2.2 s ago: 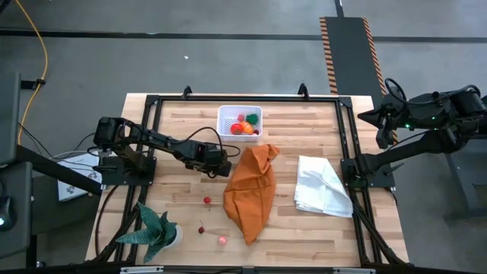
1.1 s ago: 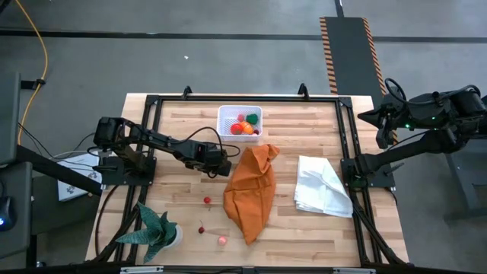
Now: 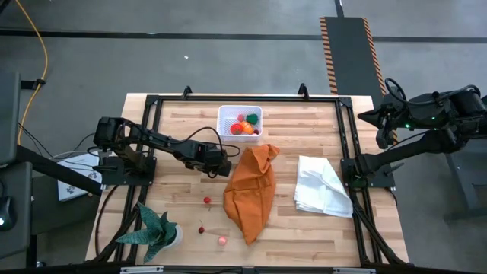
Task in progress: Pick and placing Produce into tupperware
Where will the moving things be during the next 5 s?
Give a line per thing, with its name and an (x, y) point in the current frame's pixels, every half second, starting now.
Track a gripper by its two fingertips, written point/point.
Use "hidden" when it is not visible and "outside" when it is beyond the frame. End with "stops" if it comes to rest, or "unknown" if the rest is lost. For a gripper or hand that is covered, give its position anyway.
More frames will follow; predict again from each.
robot's left gripper: (213, 168)/(218, 169) (214, 169)/(219, 170) (220, 164)/(224, 166) (226, 151)/(231, 154) (228, 135)/(232, 138) (223, 120)/(227, 123) (227, 112)/(230, 114) (228, 120)/(232, 122) (227, 124)/(231, 127) stops
robot's right gripper: (356, 117)/(356, 117) (356, 117)/(356, 117) (356, 117)/(356, 117) (356, 117)/(356, 117) (356, 117)/(356, 117) (355, 117)/(355, 117) (353, 114)/(353, 114) (333, 126)/(333, 126) (330, 127)/(330, 127) stops

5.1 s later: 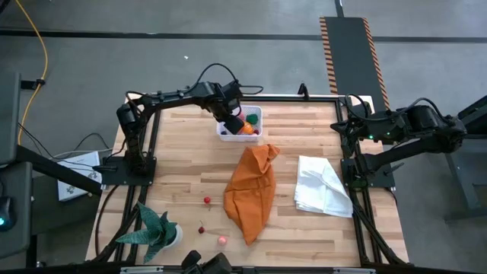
robot's left gripper: (229, 122)/(232, 126) (217, 122)/(220, 125) (213, 124)/(215, 127) (207, 128)/(207, 129) (185, 138)/(185, 138) (171, 155)/(171, 155) (185, 166)/(186, 166) (201, 175)/(201, 175) (203, 183)/(203, 184) (207, 177)/(207, 178) (203, 188)/(202, 188)

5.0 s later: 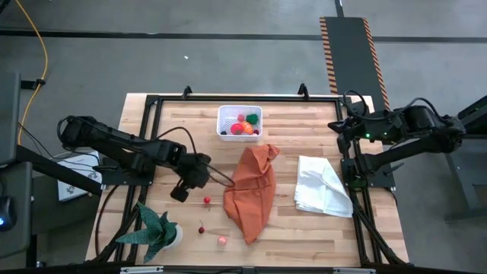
robot's left gripper: (203, 188)/(202, 188) (204, 187)/(201, 191) (205, 193)/(201, 197) (203, 200)/(199, 203) (203, 200)/(199, 203) (206, 200)/(202, 203) (208, 199)/(203, 203) (210, 199)/(205, 203) (212, 194)/(208, 199) (212, 197)/(207, 201) (211, 199)/(206, 204)

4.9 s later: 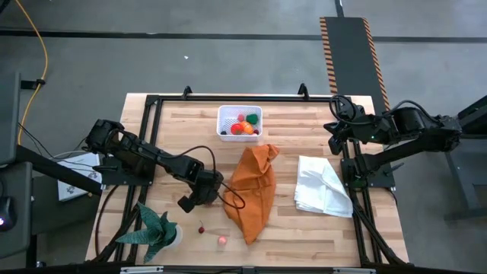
bright red cherry: (208, 202) hidden hidden hidden hidden (210, 203) (211, 203) (212, 203) (213, 202) hidden (216, 181)
robot's left gripper: (211, 199)/(206, 204) (212, 199)/(207, 204) (212, 199)/(208, 204) (211, 199)/(207, 204) (212, 199)/(208, 204) (212, 200)/(208, 205) (211, 201)/(208, 205) (211, 201)/(208, 205) (218, 200)/(214, 204) (214, 187)/(211, 191) (215, 181)/(213, 185)

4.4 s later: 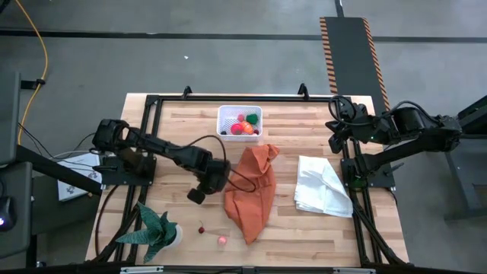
bright red cherry: hidden hidden (218, 172) (220, 148) (220, 125) (223, 123) (226, 120) (227, 120) hidden hidden hidden
robot's left gripper: (215, 188)/(212, 192) (214, 182)/(211, 186) (221, 173)/(219, 178) (222, 143)/(222, 148) (219, 118)/(221, 122) (216, 110)/(218, 114) (224, 118)/(226, 122) (225, 117)/(227, 121) (228, 120)/(230, 123) stops

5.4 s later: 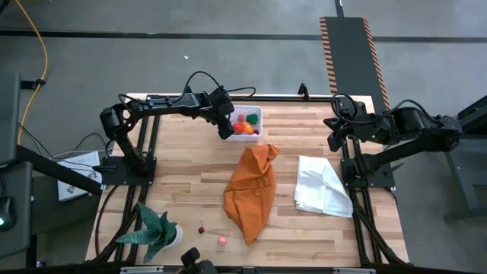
robot's left gripper: (227, 120)/(230, 125) (230, 120)/(233, 124) (234, 124)/(235, 128) (228, 139)/(228, 144) (217, 144)/(217, 150) (204, 154)/(203, 159) (195, 168)/(195, 168) (192, 186)/(192, 186) (190, 194)/(190, 194) (202, 206)/(201, 210) (212, 204)/(211, 206)
robot's right gripper: (323, 121)/(323, 121) (323, 121)/(323, 121) (323, 121)/(323, 121) (323, 120)/(323, 120) (324, 120)/(324, 120) (324, 119)/(324, 119) (320, 120)/(320, 120) (313, 129)/(313, 129) (311, 133)/(311, 133) stops

